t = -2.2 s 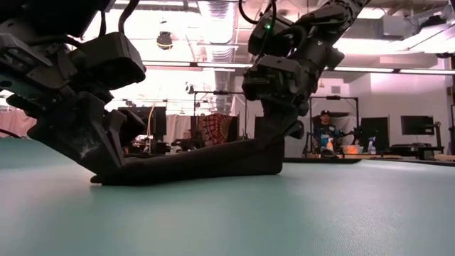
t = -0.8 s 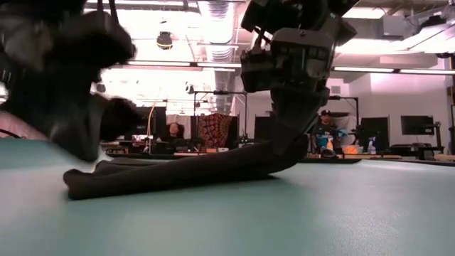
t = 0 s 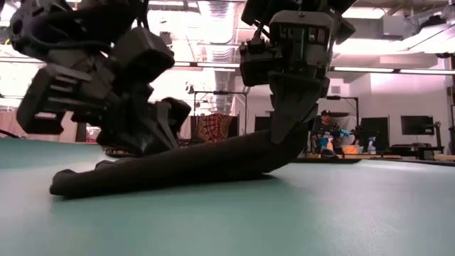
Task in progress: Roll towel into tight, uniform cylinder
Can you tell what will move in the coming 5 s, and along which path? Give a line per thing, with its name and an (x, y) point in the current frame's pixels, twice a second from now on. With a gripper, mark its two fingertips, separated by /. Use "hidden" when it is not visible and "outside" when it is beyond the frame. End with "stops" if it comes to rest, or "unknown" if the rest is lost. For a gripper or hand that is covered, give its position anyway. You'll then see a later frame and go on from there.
black towel: (188, 165) (185, 157) (180, 151) (171, 146) (169, 148) (169, 148) (169, 148) (166, 151) (173, 162) (175, 167) (176, 169)
robot's left gripper: (179, 158)/(179, 158) (170, 173)/(170, 173) (161, 175)/(161, 175) (147, 135)/(147, 135) (150, 53)/(150, 53) (177, 31)/(177, 31) (176, 83)/(176, 83) (171, 115)/(171, 115) (159, 160)/(159, 160) (161, 154)/(161, 154) (148, 172)/(148, 172)
robot's right gripper: (267, 146)/(267, 147) (254, 144)/(254, 146) (245, 162)/(245, 162) (242, 179)/(243, 180) (242, 180)/(243, 180) (241, 181)/(242, 182) (240, 181)/(241, 181) (240, 181)/(240, 181) (240, 181)/(240, 181) (239, 180)/(240, 181) (233, 171)/(236, 173)

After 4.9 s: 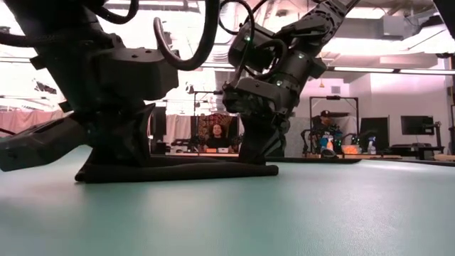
black towel: (175, 170) (179, 166) (182, 164) (177, 169) (169, 166) stops
robot's left gripper: (149, 172)/(149, 172) (147, 172)/(147, 172) (144, 174)/(144, 174) (144, 173)/(144, 173) (165, 92)/(165, 92) (151, 129)/(151, 129) (141, 147)/(141, 147) (146, 140)/(146, 140) (169, 103)/(169, 103) (164, 48)/(164, 48) (135, 56)/(135, 56)
robot's right gripper: (234, 176)/(236, 177) (243, 130)/(244, 133) (238, 122)/(234, 122) (233, 173)/(231, 172) (235, 180)/(234, 180) (236, 182)/(239, 183) (229, 133)/(232, 137) (229, 137)/(232, 138) (233, 136)/(236, 135) (206, 95)/(207, 96) (225, 109)/(224, 111)

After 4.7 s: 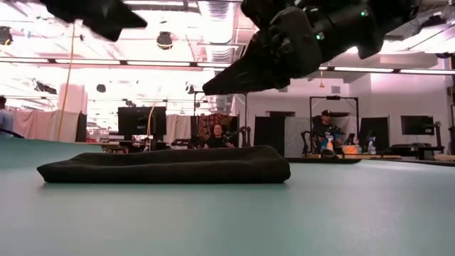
robot's left gripper: (147, 22)/(147, 22) (145, 83)/(145, 83) (148, 98)/(148, 98) (141, 135)/(141, 135) (133, 153)/(133, 153) (133, 157)/(133, 157) (137, 152)/(137, 152) (130, 155)/(130, 155) (128, 160)/(128, 160) (142, 93)/(142, 93) (147, 163)/(147, 163)
robot's right gripper: (202, 91)/(202, 92) (237, 117)/(237, 119) (240, 158)/(240, 157) (240, 168)/(241, 168) (237, 157)/(237, 158) (248, 63)/(244, 70) (251, 56)/(241, 64) (228, 137)/(220, 125) (244, 195)/(237, 169) (239, 149)/(230, 128) (246, 158)/(233, 132)

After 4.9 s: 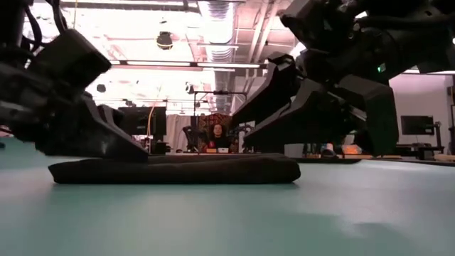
black towel: (175, 170) (173, 170) (169, 171) (175, 171) (207, 168) (209, 160) (203, 156) (202, 153) (202, 152) (208, 159) (216, 163)
robot's left gripper: (146, 150)/(146, 150) (140, 180)/(140, 180) (134, 186)/(134, 186) (161, 145)/(161, 145) (170, 152)/(170, 152) (168, 172)/(168, 172) (157, 179)/(157, 179) (139, 71)/(139, 71) (193, 102)/(193, 102) (179, 133)/(179, 133) (171, 147)/(171, 147)
robot's right gripper: (241, 146)/(231, 123) (248, 207)/(237, 177) (248, 235)/(245, 217) (247, 216)/(246, 214) (272, 175)/(271, 175) (277, 150)/(277, 151) (268, 184)/(269, 185) (270, 197)/(270, 198) (266, 195)/(267, 196) (268, 196)/(268, 196) (263, 187)/(264, 188)

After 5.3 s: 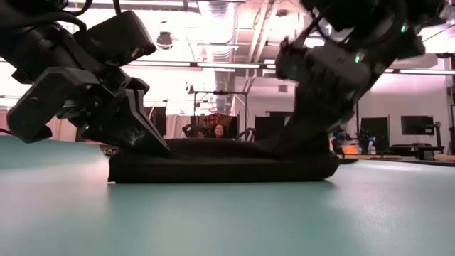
black towel: (223, 162) (231, 160) (227, 163) (223, 167) (216, 169) (216, 168) (212, 169) (210, 170) (209, 168) (224, 169) (221, 162)
robot's left gripper: (170, 150)/(170, 150) (175, 154)/(175, 154) (168, 161)/(168, 161) (167, 163)/(167, 163) (155, 175)/(155, 175) (145, 185)/(145, 185) (137, 192)/(137, 192) (126, 201)/(126, 201) (132, 176)/(132, 176) (155, 148)/(155, 148) (166, 140)/(166, 140)
robot's right gripper: (269, 159)/(270, 161) (290, 115)/(283, 114) (285, 129)/(280, 123) (275, 180)/(272, 172) (270, 121)/(268, 114) (276, 140)/(267, 131) (282, 179)/(266, 157) (286, 216)/(275, 198) (285, 209)/(284, 208) (305, 194)/(304, 194) (296, 151)/(296, 152)

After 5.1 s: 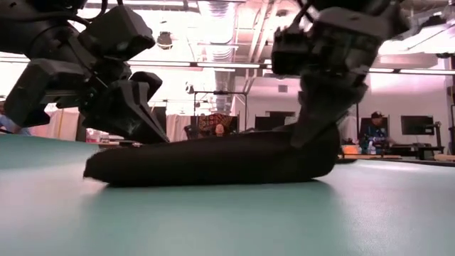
black towel: (217, 159) (217, 159) (211, 152) (209, 154) (210, 156) (216, 156) (217, 155) (213, 151) (209, 148) stops
robot's left gripper: (166, 141)/(166, 141) (162, 151)/(162, 151) (157, 153)/(157, 153) (152, 155)/(152, 155) (165, 153)/(165, 153) (204, 143)/(204, 143) (213, 194)/(213, 194) (212, 195)/(212, 195) (202, 158)/(202, 158) (184, 46)/(184, 46) (204, 103)/(204, 103)
robot's right gripper: (289, 152)/(289, 153) (283, 153)/(283, 154) (266, 137)/(267, 139) (259, 147)/(259, 148) (263, 148)/(264, 149) (272, 147)/(272, 148) (273, 153)/(273, 154) (271, 178)/(272, 178) stops

